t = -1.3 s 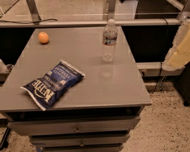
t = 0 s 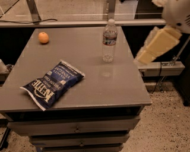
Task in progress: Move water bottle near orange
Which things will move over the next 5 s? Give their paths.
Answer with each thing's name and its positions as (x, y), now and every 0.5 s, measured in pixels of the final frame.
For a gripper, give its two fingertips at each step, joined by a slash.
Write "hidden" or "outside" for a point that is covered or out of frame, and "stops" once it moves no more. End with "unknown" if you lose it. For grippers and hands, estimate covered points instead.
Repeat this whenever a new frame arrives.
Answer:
clear plastic water bottle: (110, 41) (110, 41) (110, 41) (110, 41) (110, 41) (109, 41) (108, 38) (106, 34) (104, 33) (99, 31) (89, 26)
robot gripper with yellow fingers: (136, 63)/(153, 1) (116, 58)/(139, 11) (104, 54)/(132, 17) (99, 51)/(127, 22) (95, 49)/(122, 26) (95, 44)/(115, 27) (100, 38)/(111, 27) (98, 34)/(109, 22) (96, 33)/(107, 21) (91, 31)/(102, 20) (83, 25)/(93, 17)

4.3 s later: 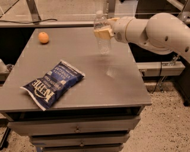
clear plastic water bottle: (102, 33) (93, 28) (80, 24) (69, 22) (60, 25) (56, 27) (54, 28) (54, 28) (54, 27) stops
robot gripper with yellow fingers: (94, 33)/(105, 21) (85, 27)/(96, 18) (74, 22)/(84, 15) (62, 20)/(71, 13) (53, 22)/(62, 15) (49, 24)/(59, 17) (47, 25)/(56, 18) (46, 25)/(55, 19) (46, 25)/(56, 19) (46, 27)/(60, 19) (45, 30)/(65, 19)

